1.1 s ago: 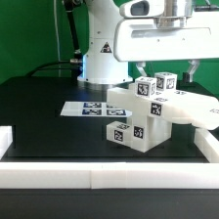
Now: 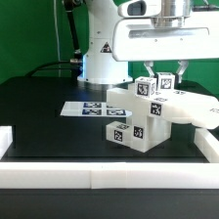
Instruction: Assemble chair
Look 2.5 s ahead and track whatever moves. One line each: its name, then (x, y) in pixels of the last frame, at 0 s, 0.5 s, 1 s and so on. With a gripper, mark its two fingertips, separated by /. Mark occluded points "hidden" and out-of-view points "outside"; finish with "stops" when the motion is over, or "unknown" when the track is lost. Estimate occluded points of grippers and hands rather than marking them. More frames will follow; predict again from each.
gripper: (158, 83)/(173, 83) (159, 83)/(174, 84) (161, 83)/(174, 84) (165, 82)/(174, 85) (164, 81)/(178, 86) (162, 81)/(180, 87)

